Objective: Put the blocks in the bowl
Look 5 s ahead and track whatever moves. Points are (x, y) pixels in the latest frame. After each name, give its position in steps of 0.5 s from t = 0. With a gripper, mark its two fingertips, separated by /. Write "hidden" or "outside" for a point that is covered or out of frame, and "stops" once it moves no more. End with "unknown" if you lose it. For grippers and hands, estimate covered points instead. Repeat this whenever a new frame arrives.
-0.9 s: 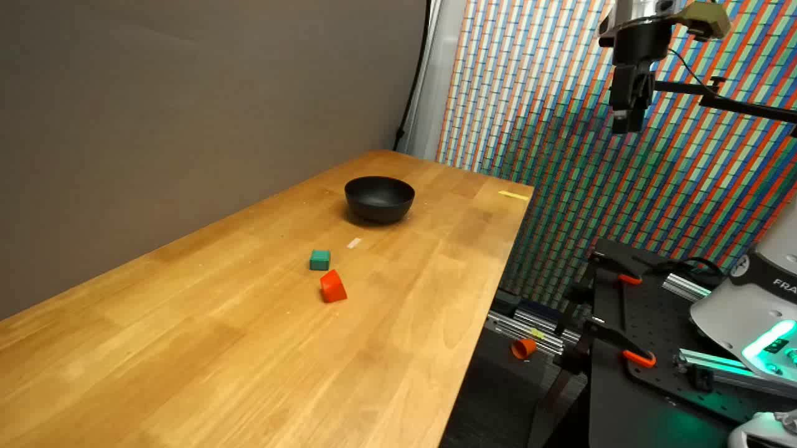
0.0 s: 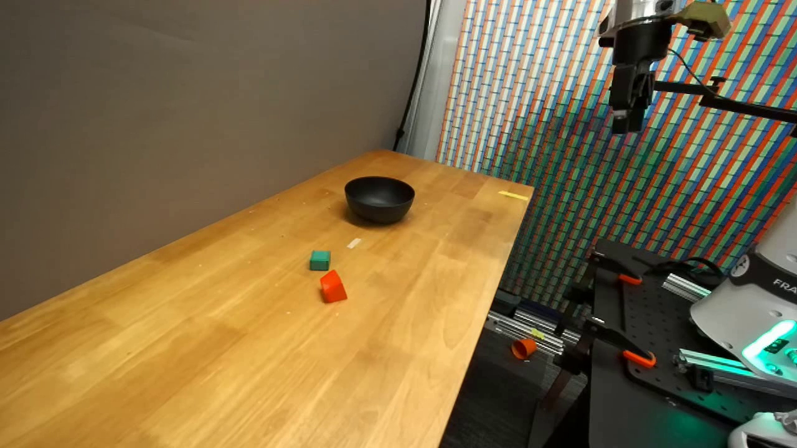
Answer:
red block: (333, 287) (333, 287) (333, 287) (333, 287) (333, 287) (333, 287) (333, 287) (333, 285) (347, 257) (376, 209) (396, 185)
gripper: (633, 131)/(619, 135) (615, 135)/(602, 139) (518, 168)/(508, 180) (440, 206)/(431, 225) (390, 241)/(379, 263) (370, 265)/(359, 289) (351, 280)/(339, 308) (343, 284)/(333, 305) (354, 259)/(346, 273) (394, 195)/(384, 207) (418, 174)/(406, 185)

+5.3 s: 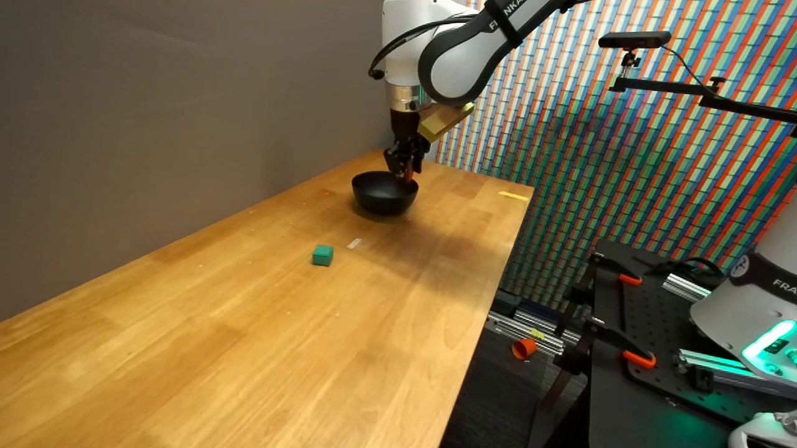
red block: (406, 173) (378, 189) (377, 191) (378, 192) hidden (379, 192) stops
green block: (323, 255) (323, 255) (323, 255) (323, 255) (323, 255) hidden (320, 255) (324, 245) (328, 234) (351, 184) (368, 180)
gripper: (415, 171)/(403, 182) (410, 172)/(390, 187) (390, 200)/(365, 215) (370, 237)/(350, 257) (355, 258)/(342, 281) (332, 254)/(322, 280) (325, 250)/(315, 277) (316, 250)/(309, 269) (327, 234)/(320, 249) (352, 177)/(342, 192) (393, 146)/(377, 165)

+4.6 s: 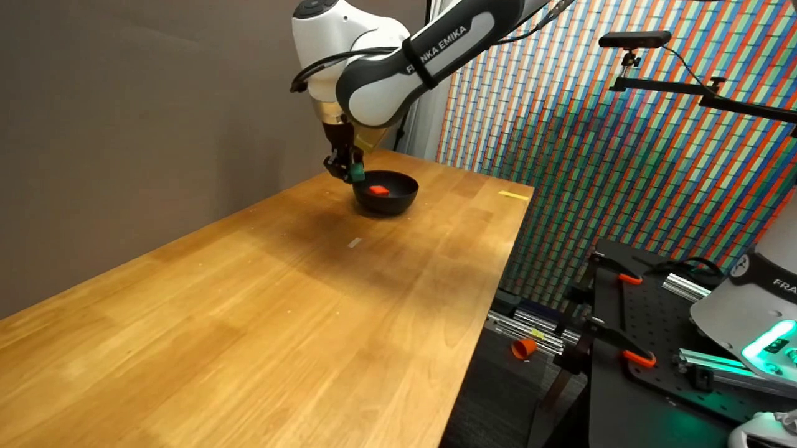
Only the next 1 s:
green block: (356, 173) (371, 181) (385, 190)
gripper: (358, 167)/(348, 181) (401, 145)/(383, 166) (439, 149)/(420, 170)

